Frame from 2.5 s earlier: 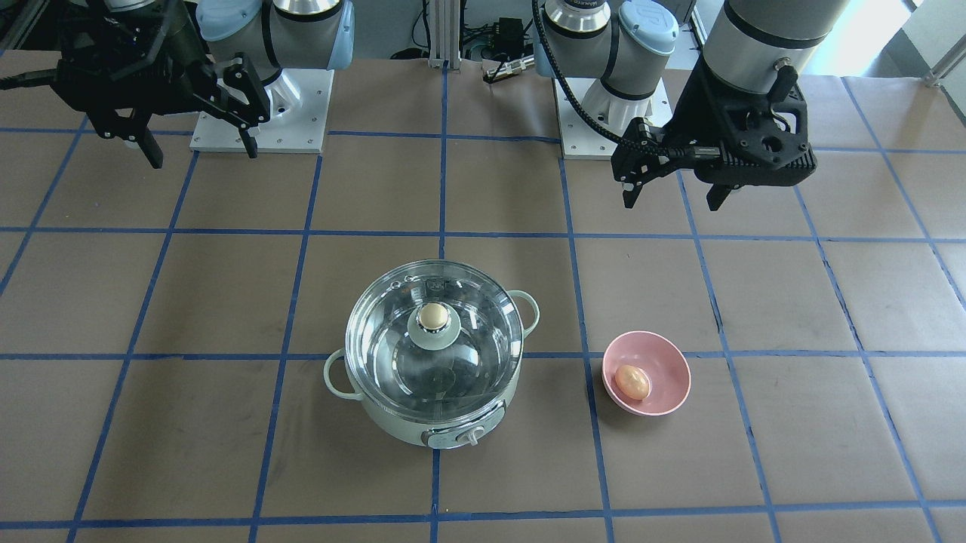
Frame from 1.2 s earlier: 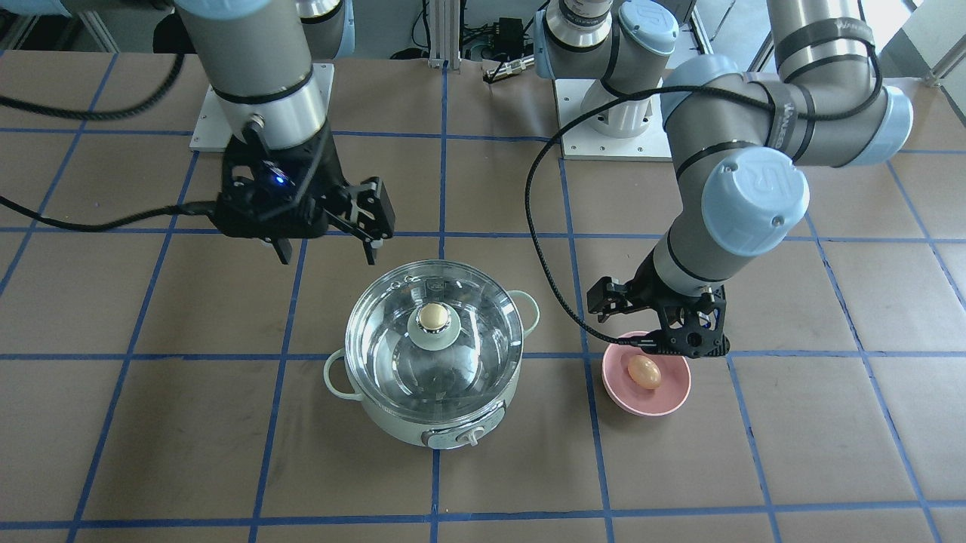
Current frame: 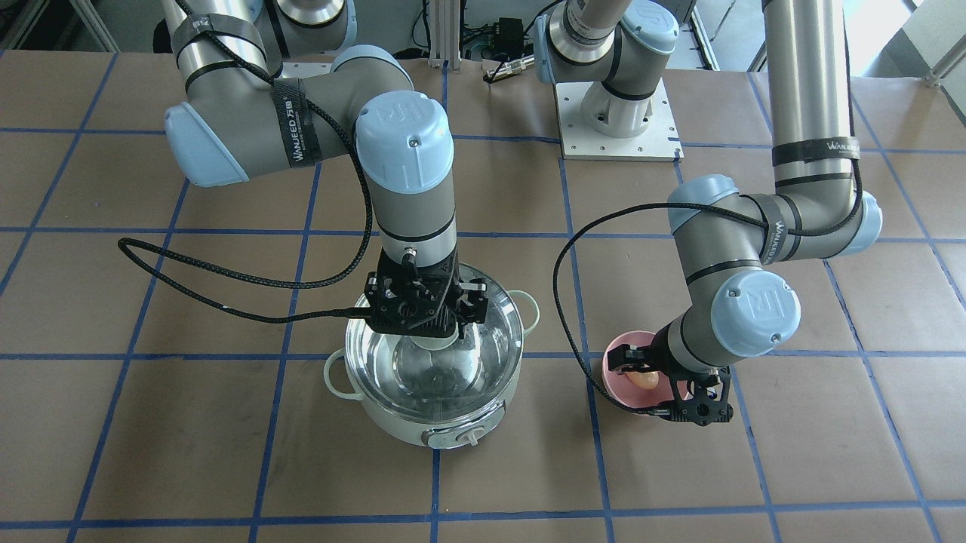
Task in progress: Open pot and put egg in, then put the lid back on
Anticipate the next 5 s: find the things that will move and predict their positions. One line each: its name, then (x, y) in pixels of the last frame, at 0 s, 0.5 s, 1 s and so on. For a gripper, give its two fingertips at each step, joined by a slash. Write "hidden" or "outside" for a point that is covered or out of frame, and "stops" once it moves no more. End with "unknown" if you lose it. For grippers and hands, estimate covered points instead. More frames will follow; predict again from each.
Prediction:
glass pot lid with knob: (435, 338) (398, 331) (362, 325) (282, 314) (159, 299) (157, 296) (155, 294) (154, 291) (153, 289) (152, 287) (233, 293)
brown egg: (643, 376) (643, 376) (643, 376) (644, 375) (648, 373) (564, 359) (480, 345) (437, 341) (436, 347) (435, 353) (443, 348)
robot's left gripper: (677, 369)/(622, 368) (670, 367)/(617, 367) (665, 369)/(616, 368) (652, 369)/(624, 369) (659, 368)/(631, 368) (631, 339)/(601, 340) (496, 315)/(465, 317) (443, 343)/(413, 346) (444, 344)/(411, 347) (470, 277)/(407, 281) (590, 182)/(522, 188)
robot's right gripper: (465, 330)/(408, 326) (451, 330)/(417, 328) (431, 312)/(395, 311) (279, 296)/(237, 296) (175, 287)/(131, 290) (166, 282)/(123, 286) (166, 282)/(123, 286) (166, 280)/(124, 283) (165, 278)/(123, 281) (165, 275)/(122, 278) (220, 274)/(178, 274)

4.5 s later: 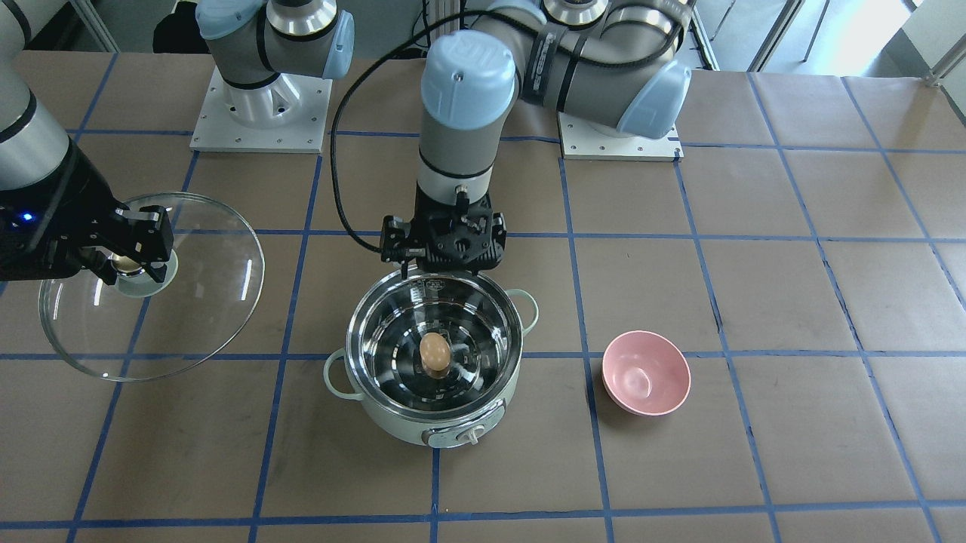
glass pot lid with knob: (152, 287) (233, 293) (306, 301) (357, 317) (409, 333) (436, 339) stops
robot's left gripper: (470, 277)/(407, 281) (590, 182)/(522, 188) (691, 187)/(621, 189) (679, 193)/(605, 188) stops
robot's right gripper: (165, 275)/(122, 278) (220, 274)/(178, 274) (338, 292)/(299, 288) (437, 316)/(401, 310) (451, 330)/(416, 324) (455, 330)/(420, 324) (454, 327)/(420, 322) (454, 327)/(420, 323) (454, 327)/(420, 324) (458, 326)/(412, 323) (432, 317)/(360, 315)

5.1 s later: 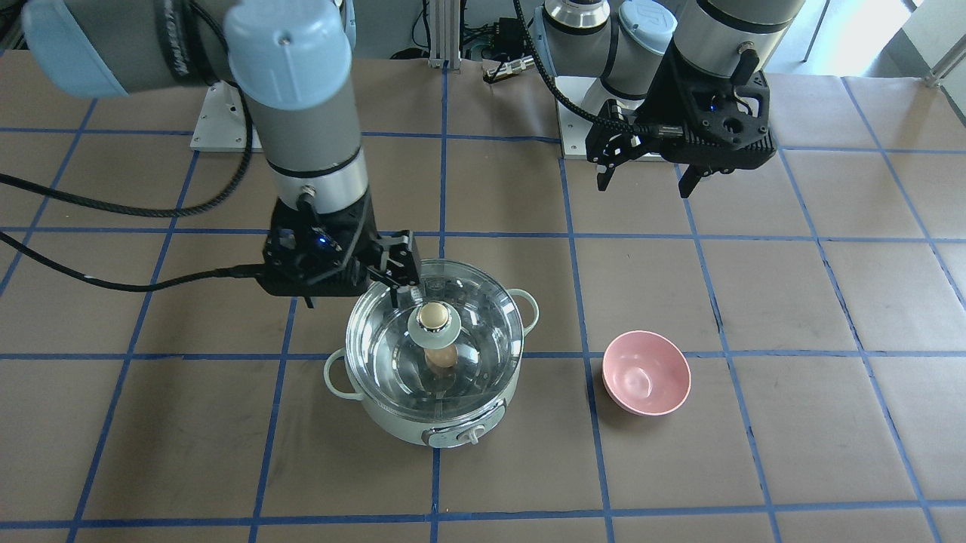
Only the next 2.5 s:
robot's right gripper: (398, 301)/(322, 301) (286, 208)/(202, 211) (255, 197)/(171, 199) (248, 181)/(162, 182) (254, 173)/(169, 174) (254, 173)/(169, 175)

